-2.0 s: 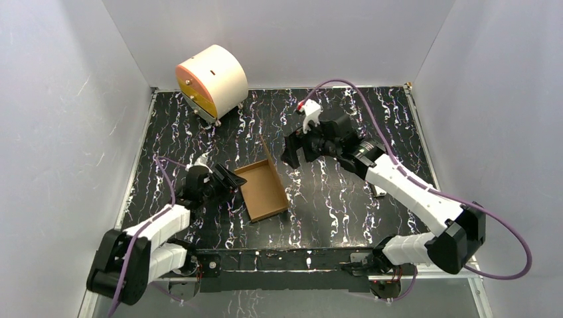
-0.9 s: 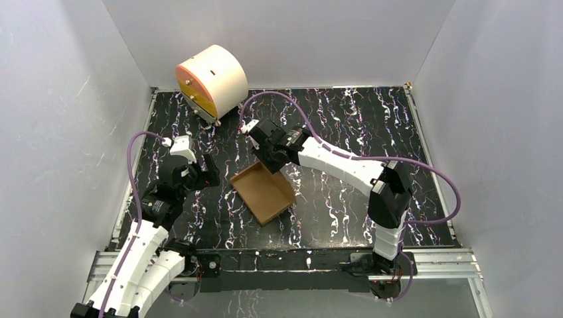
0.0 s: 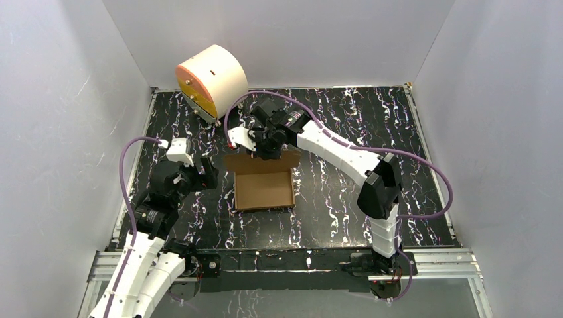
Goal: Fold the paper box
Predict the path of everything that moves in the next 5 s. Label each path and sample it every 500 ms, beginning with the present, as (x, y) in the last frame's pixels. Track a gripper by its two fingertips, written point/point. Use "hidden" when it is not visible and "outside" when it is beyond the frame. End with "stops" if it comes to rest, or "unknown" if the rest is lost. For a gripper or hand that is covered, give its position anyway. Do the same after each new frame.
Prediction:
brown cardboard box: (264, 181) (265, 182) (265, 182) (265, 182) (265, 182) (265, 182) (265, 182) (265, 181) (269, 177) (272, 174) (274, 171)
robot's left gripper: (192, 170)/(217, 169) (198, 169)/(222, 170) (202, 158)/(225, 162) (219, 147)/(236, 154) (225, 149)/(238, 156) (229, 153)/(235, 156) (228, 156)/(233, 158) (230, 157)/(231, 157) (234, 153)/(234, 153) (239, 149)/(242, 148) (223, 149)/(237, 149)
robot's right gripper: (264, 159)/(264, 159) (265, 161)/(265, 146) (282, 159)/(290, 138) (295, 161)/(304, 145) (294, 155)/(299, 148) (295, 154)/(296, 153) (295, 154)/(296, 153) (295, 154)/(295, 154) (298, 146)/(298, 146) (303, 142)/(305, 142) (301, 141)/(318, 132)

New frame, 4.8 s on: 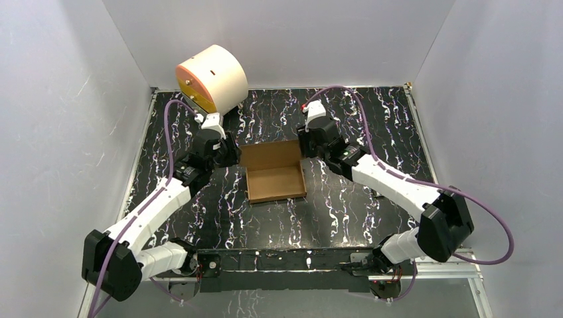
robot's left gripper: (231, 152)/(239, 150) (223, 148)/(238, 151) (229, 149)/(242, 155) (235, 155)/(242, 158) (240, 154)/(245, 156) (235, 150)/(243, 155) (228, 144)/(237, 152) (228, 140)/(234, 148) (230, 135)/(236, 144) (235, 140)/(236, 142) (238, 143)/(239, 144)
robot's right gripper: (300, 144)/(310, 141) (304, 145)/(320, 131) (304, 152)/(315, 137) (303, 150)/(308, 143) (304, 149)/(305, 148) (303, 150)/(303, 150) (302, 152)/(302, 152) (299, 153)/(299, 153) (296, 155)/(296, 155) (296, 154)/(296, 154) (298, 149)/(298, 149)

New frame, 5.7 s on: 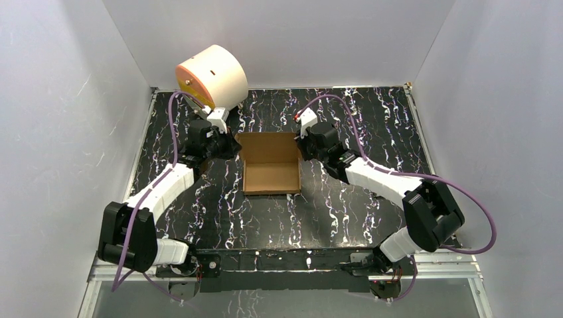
brown cardboard box: (271, 163) (271, 166) (272, 169) (272, 176) (270, 174) (264, 163) (271, 168) stops
robot's left gripper: (241, 147)/(242, 147) (243, 150)/(245, 149) (244, 157)/(246, 157) (245, 171)/(247, 171) (247, 174)/(248, 174) (240, 177)/(246, 176) (226, 154)/(238, 155) (237, 150)/(247, 154) (238, 152)/(245, 157) (242, 156)/(243, 157) (245, 155)/(247, 155)
robot's right gripper: (298, 145)/(298, 145) (300, 145)/(300, 145) (300, 152)/(300, 152) (300, 160)/(300, 160) (297, 161)/(298, 161) (296, 162)/(296, 162) (306, 152)/(306, 152) (304, 154)/(304, 154) stops

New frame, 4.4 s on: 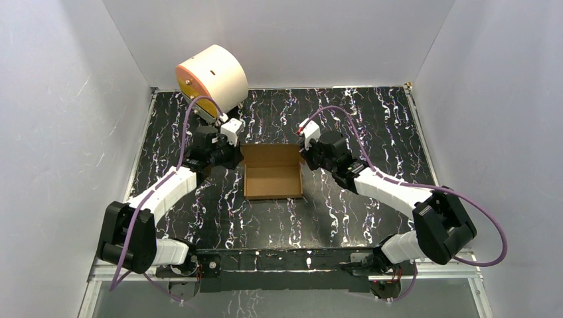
robot's left gripper: (242, 156)/(243, 157) (245, 156)/(247, 156) (245, 155)/(246, 155) (247, 159)/(248, 159) (248, 165)/(249, 164) (251, 182)/(253, 182) (245, 188)/(252, 186) (229, 173)/(242, 169) (239, 158)/(247, 157) (251, 168)/(254, 168) (255, 176)/(258, 175)
robot's right gripper: (302, 154)/(302, 154) (302, 151)/(302, 151) (300, 157)/(301, 157) (302, 158)/(302, 158) (303, 161)/(303, 161) (304, 176)/(306, 176) (300, 183)/(317, 183) (304, 176)/(328, 171) (303, 145)/(326, 140) (298, 164)/(316, 159) (299, 172)/(311, 168)

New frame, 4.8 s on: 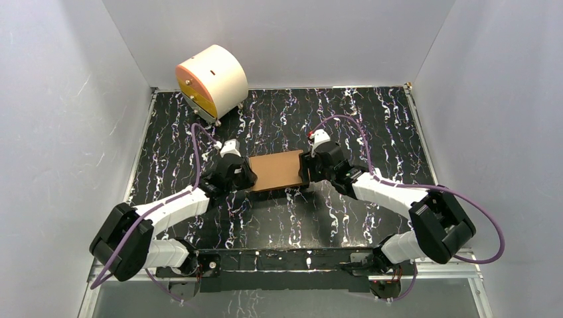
robot's left gripper: (253, 177)/(256, 176) (256, 176)/(259, 175) (249, 177)/(255, 174) (255, 179)/(261, 176) (258, 183)/(262, 179) (247, 184)/(256, 180) (244, 187)/(253, 183) (248, 187)/(254, 185) (251, 183)/(255, 182) (235, 178)/(247, 173) (210, 147)/(234, 142)
robot's right gripper: (300, 172)/(314, 168) (299, 173)/(310, 170) (301, 167)/(316, 165) (297, 175)/(311, 174) (296, 175)/(308, 175) (297, 176)/(311, 174) (300, 176)/(311, 175) (301, 181)/(308, 181) (304, 182)/(310, 182) (301, 180)/(317, 178) (289, 187)/(303, 170)

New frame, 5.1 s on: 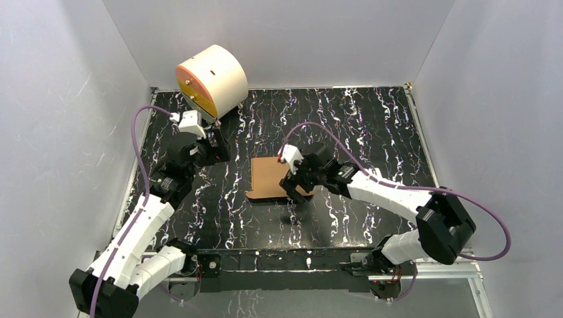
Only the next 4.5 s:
robot's left gripper: (203, 146)/(228, 143) (184, 152)/(210, 146) (182, 152)/(207, 146) (182, 154)/(208, 148) (182, 154)/(207, 148) (184, 145)/(210, 140) (201, 153)/(225, 152) (217, 161)/(238, 161) (222, 157)/(242, 158) (226, 156)/(244, 159)
robot's right gripper: (287, 193)/(298, 173) (283, 206)/(285, 182) (281, 196)/(282, 178) (282, 189)/(282, 182) (279, 186)/(279, 186) (276, 166)/(276, 166) (277, 170)/(277, 169) (276, 166)/(277, 158) (274, 161)/(277, 150) (297, 159)/(307, 147)

